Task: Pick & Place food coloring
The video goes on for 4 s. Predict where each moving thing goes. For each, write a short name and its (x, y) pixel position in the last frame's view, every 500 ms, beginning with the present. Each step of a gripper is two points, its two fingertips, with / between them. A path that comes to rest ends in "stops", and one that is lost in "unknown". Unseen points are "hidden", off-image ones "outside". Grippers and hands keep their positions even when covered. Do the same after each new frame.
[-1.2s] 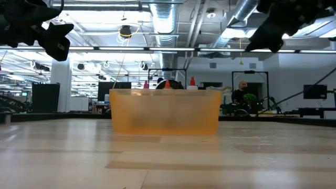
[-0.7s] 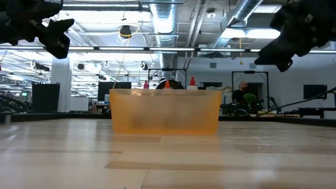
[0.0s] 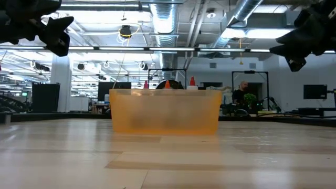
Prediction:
robot's left gripper: (72, 19)/(59, 7) (71, 20)/(57, 9) (78, 32)/(68, 22) (77, 39)/(67, 30) stops
robot's right gripper: (275, 40)/(270, 49) (275, 43)/(269, 50) (271, 52)/(268, 59) stops

